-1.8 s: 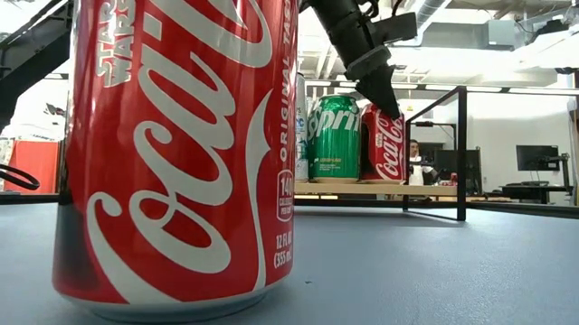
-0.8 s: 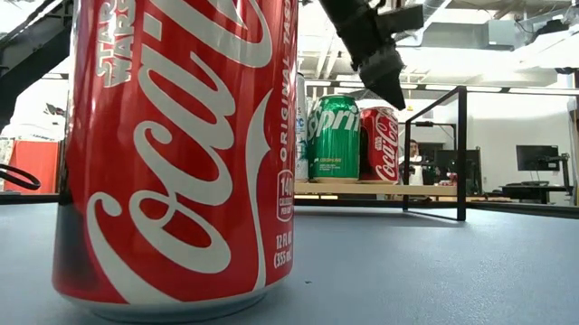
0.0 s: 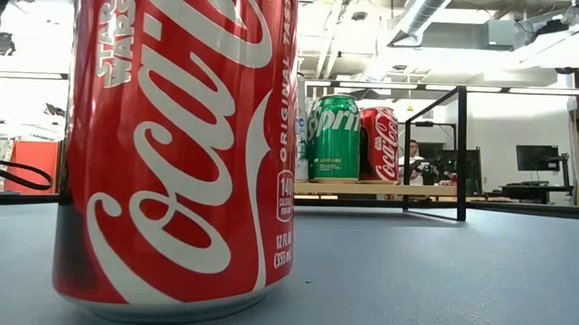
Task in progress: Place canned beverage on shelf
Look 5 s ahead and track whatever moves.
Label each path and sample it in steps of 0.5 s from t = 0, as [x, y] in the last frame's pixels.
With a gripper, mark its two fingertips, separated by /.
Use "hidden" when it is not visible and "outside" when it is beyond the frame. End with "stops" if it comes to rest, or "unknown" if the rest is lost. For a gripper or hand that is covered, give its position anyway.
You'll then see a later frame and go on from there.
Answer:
right gripper: outside [409, 38]/[398, 41] [381, 93]/[364, 90] [376, 116]/[361, 109] [376, 116]/[362, 110] outside outside outside outside outside outside

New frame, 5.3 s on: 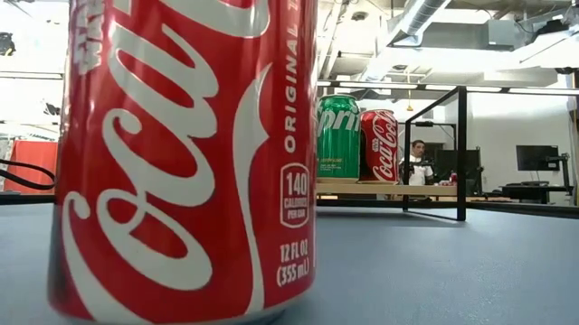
red Coca-Cola can: [188, 131] [325, 47] [391, 45] [398, 67] [400, 99] [393, 120] [393, 125] [394, 137] stops
left gripper: outside outside [396, 2]/[373, 22] [403, 35]/[379, 50] [407, 70]/[381, 78] [404, 92]/[375, 97] [404, 98]/[376, 102] [407, 110]/[377, 113] [405, 110]/[373, 112] [397, 98]/[369, 102] [392, 83]/[369, 92]

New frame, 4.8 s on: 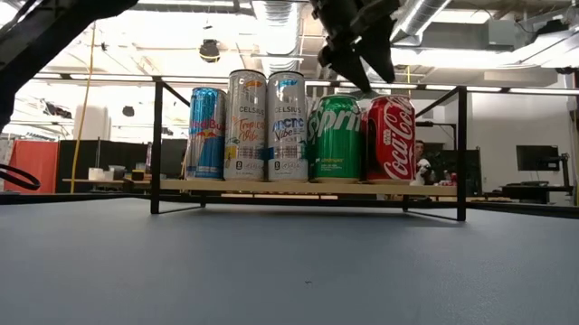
left gripper: [392, 83]/[369, 92] outside outside outside outside outside [101, 0]/[135, 9] [86, 0]/[125, 3] [82, 0]/[126, 9] [90, 0]/[136, 23] [85, 0]/[142, 41]
right gripper: outside outside outside outside outside outside outside outside outside [493, 30]/[470, 60] [478, 56]/[460, 79]

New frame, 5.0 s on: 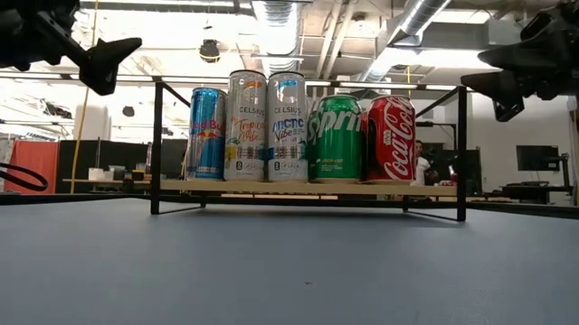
left gripper: [85, 0]/[142, 41] [81, 0]/[132, 35] [98, 34]/[140, 69] [99, 46]/[142, 79] [110, 42]/[144, 87] stops
right gripper: [478, 56]/[460, 79] [489, 58]/[464, 82] [482, 77]/[461, 98] [475, 86]/[456, 105] stops

